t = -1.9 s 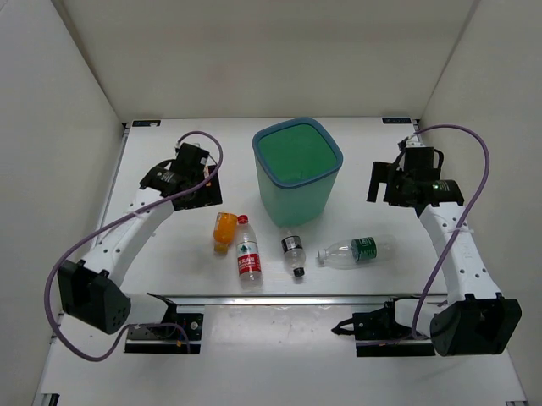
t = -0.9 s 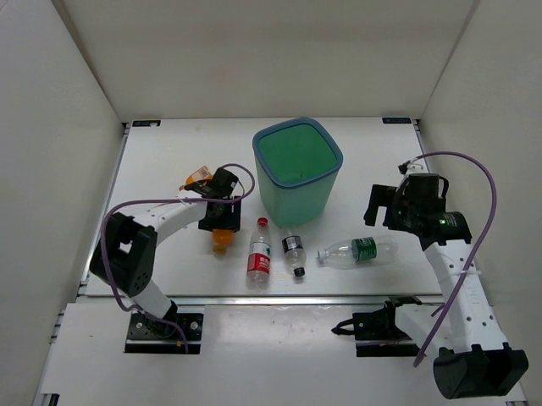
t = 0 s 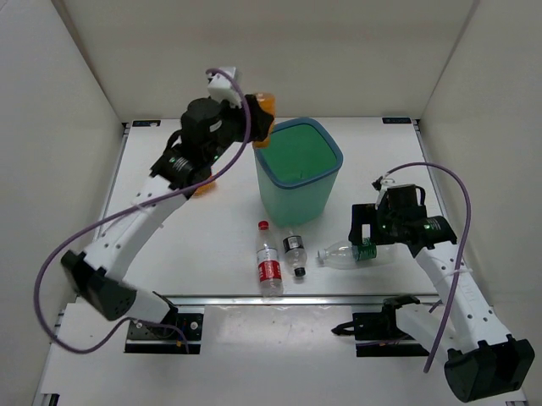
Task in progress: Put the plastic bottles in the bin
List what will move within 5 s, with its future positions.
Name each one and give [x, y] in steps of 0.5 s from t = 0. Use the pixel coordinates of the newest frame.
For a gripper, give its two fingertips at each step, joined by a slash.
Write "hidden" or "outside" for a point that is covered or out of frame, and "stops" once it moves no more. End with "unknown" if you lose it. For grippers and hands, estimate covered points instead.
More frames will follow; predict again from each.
orange juice bottle: [263, 120] [284, 157] [295, 181] [290, 182] [290, 182] [290, 182] [290, 182] [298, 181] stops
clear bottle with red label: [268, 259] [270, 259] [271, 259] [271, 259] [271, 259] [271, 259] [271, 259] [271, 259] [266, 259] [247, 216] [248, 146]
clear bottle with green label: [357, 251] [357, 251] [357, 251] [358, 251] [374, 231] [373, 159] [330, 124] [301, 158] [296, 169] stops
robot's left gripper: [252, 115]/[273, 117] [291, 120]/[319, 127] [245, 144]/[274, 153] [200, 209]/[227, 207] [209, 222]/[235, 219] [210, 229]/[235, 224] [223, 241]/[249, 239] [243, 240]/[269, 242] [254, 249]/[277, 251] [237, 232]/[256, 232] [238, 116]/[261, 117]
robot's right gripper: [351, 237]/[382, 235] [366, 240]/[397, 252] [361, 234]/[386, 255] [365, 239]/[387, 262] [373, 237]/[382, 246] [386, 134]/[405, 140] [315, 102]/[335, 97] [297, 129]/[331, 120] [349, 146]/[384, 146] [371, 191]/[403, 199] [323, 240]/[351, 235]

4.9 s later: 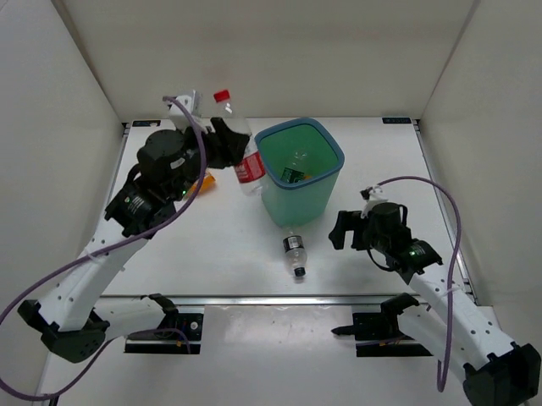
orange juice bottle: [198, 182] [198, 182] [198, 182] [198, 182] [198, 182] [198, 182] [198, 182] [198, 182] [196, 186] [233, 137] [273, 127]
clear bottle with red label: [241, 145] [272, 151] [291, 156] stops
small bottle with black label: [293, 251] [293, 251] [293, 251] [296, 250] [286, 189] [279, 153] hidden hidden hidden hidden hidden
robot's left gripper: [227, 134]/[248, 135] [282, 120]/[303, 125] [255, 121]/[287, 127] [178, 220]/[206, 212] [173, 231]/[200, 219] [172, 223]/[199, 212] [176, 177]/[202, 174] [185, 169]/[208, 174] [198, 179]/[209, 184] [191, 120]/[213, 124] [262, 101]/[285, 104]
robot's right gripper: [330, 235]/[359, 232] [317, 241]/[345, 234] [299, 249]/[324, 236] [289, 254]/[309, 241] [275, 242]/[287, 227] [283, 145]/[299, 132] [287, 155]/[313, 138] [351, 137]/[382, 126] [366, 150]/[398, 145] [371, 167]/[405, 165] [387, 189]/[423, 192]

